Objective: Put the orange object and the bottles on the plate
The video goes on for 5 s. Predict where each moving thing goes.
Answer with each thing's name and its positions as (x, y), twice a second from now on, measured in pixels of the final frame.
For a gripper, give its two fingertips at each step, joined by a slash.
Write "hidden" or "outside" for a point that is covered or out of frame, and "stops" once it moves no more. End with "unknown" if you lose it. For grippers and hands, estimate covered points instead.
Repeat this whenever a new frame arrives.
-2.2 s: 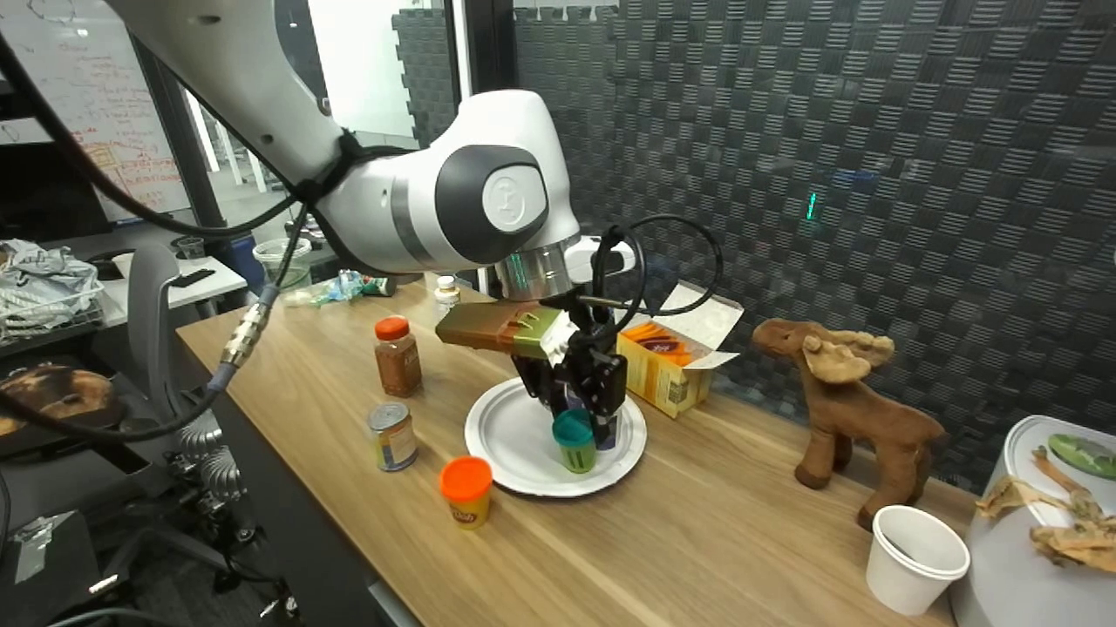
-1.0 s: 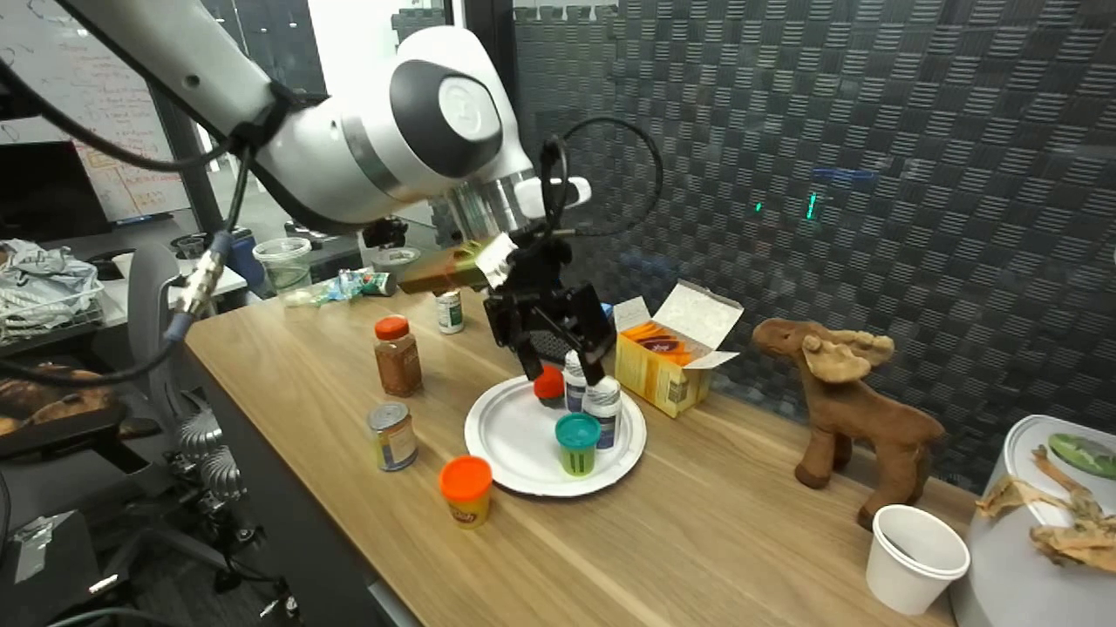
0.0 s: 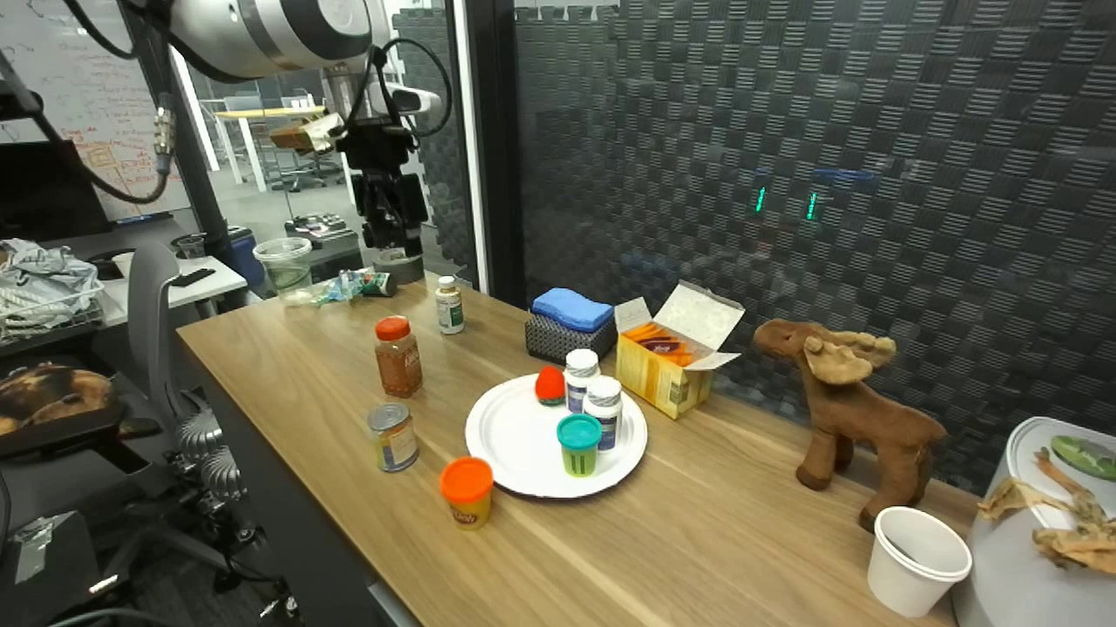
small white bottle with green label: (450, 305) (450, 305) (450, 305) (450, 305) (450, 305) (450, 305) (450, 305) (456, 302) (478, 291) (498, 318) (518, 359)
gripper: (416, 254)/(386, 246) (429, 263)/(407, 247) (457, 270)/(440, 253) (461, 279)/(445, 263) (456, 282)/(441, 267) (455, 288)/(441, 275) (453, 292)/(446, 286) (455, 288)/(450, 283) (477, 275)/(474, 270) (498, 299)/(496, 291) (517, 338)/(516, 327)

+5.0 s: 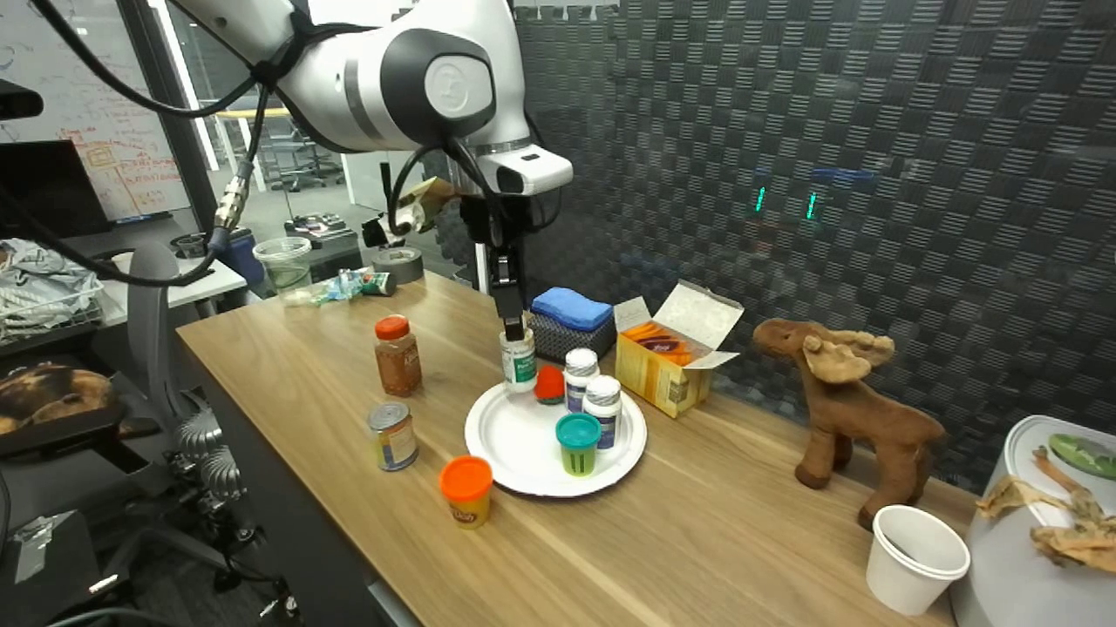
small white bottle with green label: (518, 359) (535, 376) (554, 390) (573, 389) stops
white bottle with purple label: (581, 383) (581, 383) (588, 383) (603, 385) stops
gripper: (517, 338)/(516, 327) (535, 355)/(536, 343) (554, 371)/(554, 360) (575, 379)/(575, 366) (575, 381)/(576, 366) (558, 355)/(556, 322) (477, 313)/(476, 285) (417, 322)/(426, 291) (394, 334)/(409, 302) (393, 339)/(409, 307) (390, 350)/(399, 333)

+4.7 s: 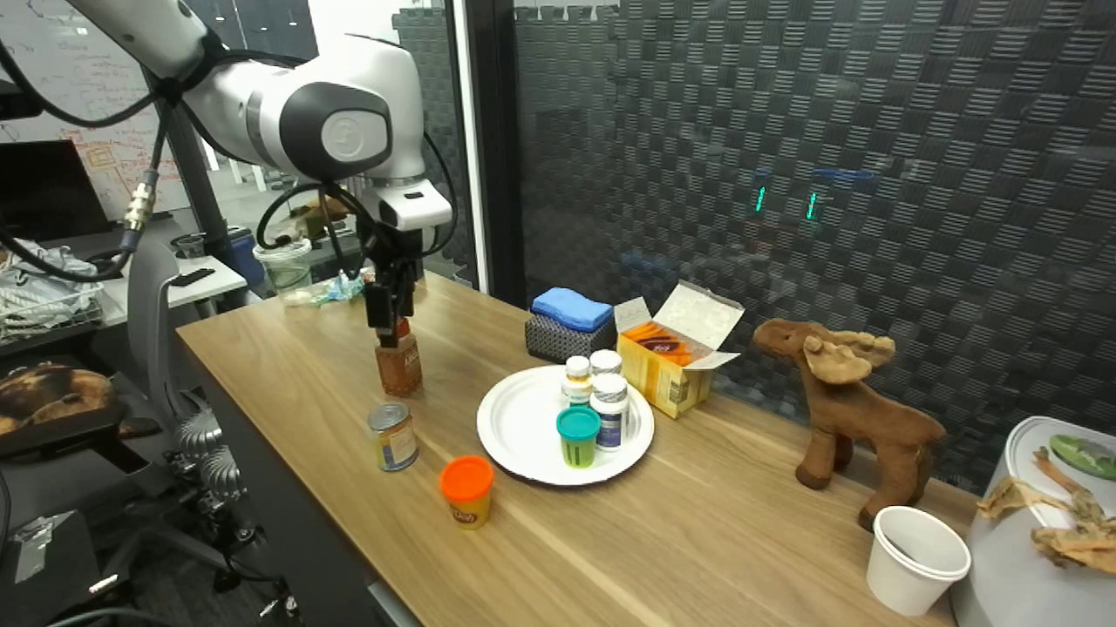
spice jar with red lid: (398, 357) (397, 353) (415, 338) (479, 318) (516, 335) (546, 349) (547, 353) (547, 357) stops
gripper: (392, 345)/(406, 315) (387, 349)/(396, 332) (403, 335)/(412, 317) (470, 317)/(478, 299) (516, 331)/(524, 313) (537, 349)/(546, 330) (536, 365)/(544, 346) (539, 357)/(545, 338) (538, 361)/(545, 340) (531, 357)/(536, 326) (476, 355)/(476, 329)

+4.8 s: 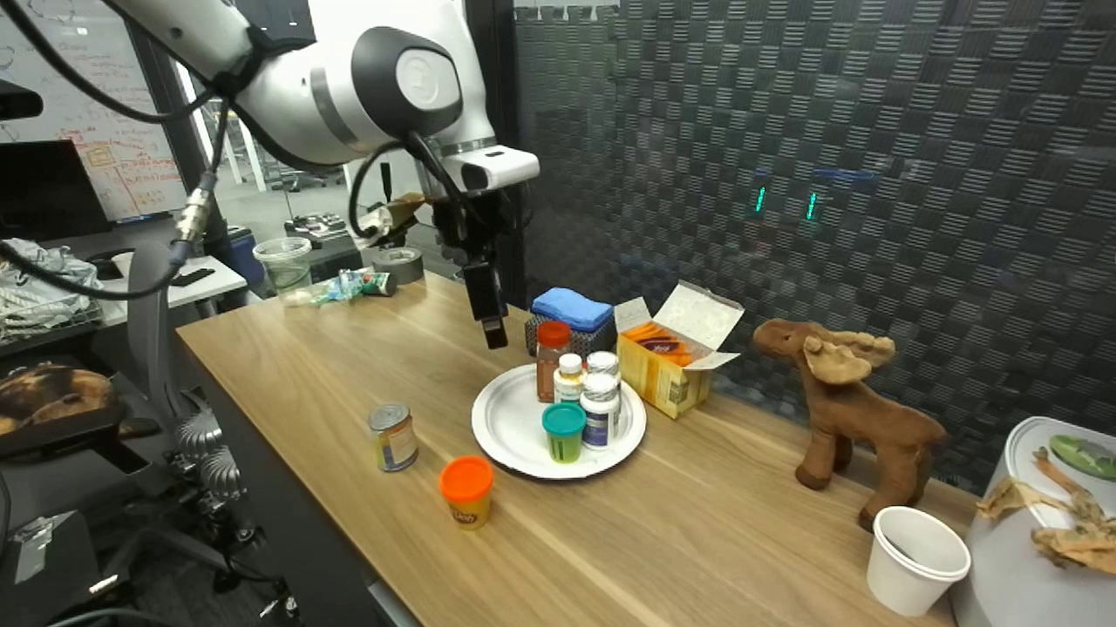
small tin can: (392, 437) (392, 437) (392, 437) (392, 437) (392, 437) (392, 437) (394, 437) (409, 405) (439, 366) (471, 364) (496, 376)
gripper: (502, 345)/(503, 318) (430, 389)/(429, 360) (409, 414)/(402, 382) (403, 431)/(395, 396) (390, 441)/(391, 397) (389, 443)/(393, 401) (395, 435)/(397, 413) (407, 403)/(408, 384) (440, 350)/(441, 335) (473, 355)/(473, 342) (501, 369)/(502, 355)

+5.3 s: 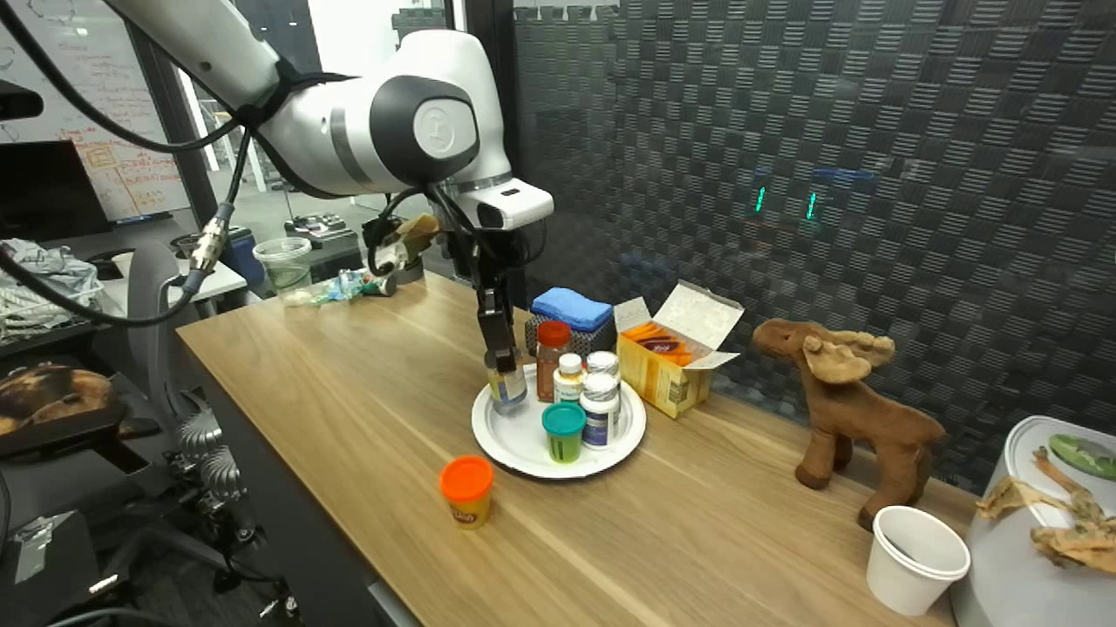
small tin can: (506, 380) (516, 386) (523, 392) stops
orange Play-Doh tub: (467, 493) (467, 493) (467, 493) (467, 493) (467, 493) (467, 493) (467, 493) (466, 492) (470, 491) (474, 450) (492, 388)
gripper: (509, 369)/(509, 355) (521, 378)/(521, 363) (523, 389)/(522, 363) (526, 380)/(526, 342) (514, 437)/(510, 390) (485, 488)/(480, 434) (476, 504)/(468, 445) (475, 508)/(465, 455) (477, 503)/(470, 469) (489, 462)/(478, 433) (504, 389)/(490, 370)

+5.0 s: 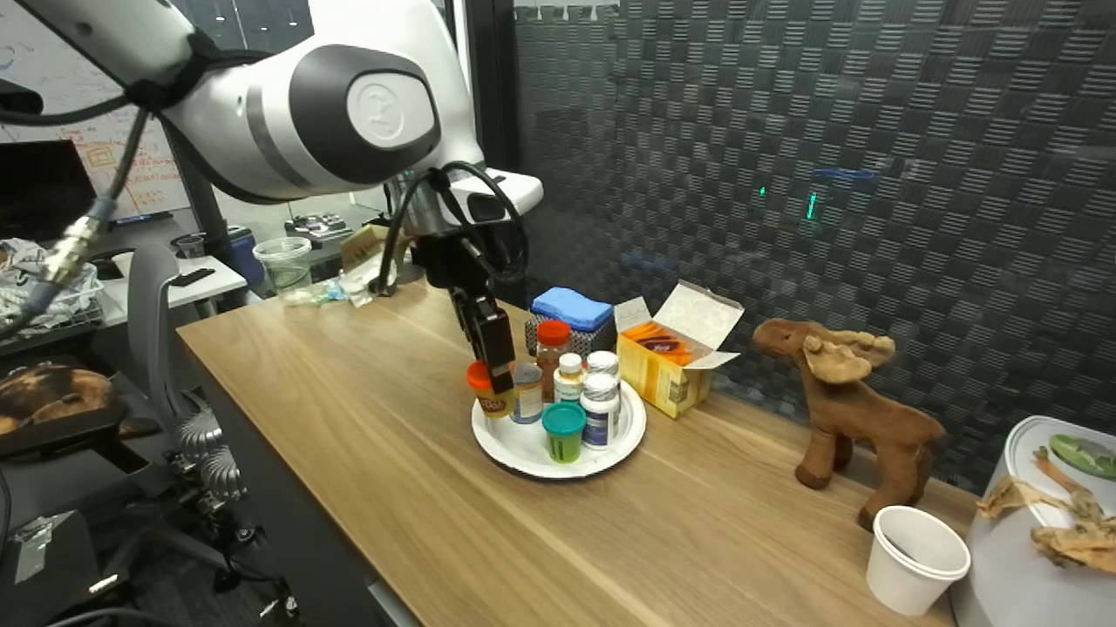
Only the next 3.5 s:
orange Play-Doh tub: (492, 388) (515, 390) (517, 393) (518, 396) (512, 408) (514, 414) (521, 419) (523, 421)
gripper: (504, 389)/(490, 370) (525, 389)/(509, 370) (534, 394)/(518, 374) (535, 399)/(514, 380) (529, 409)/(504, 391) (533, 415)/(505, 399) (541, 415)/(506, 398) (559, 412)/(508, 388)

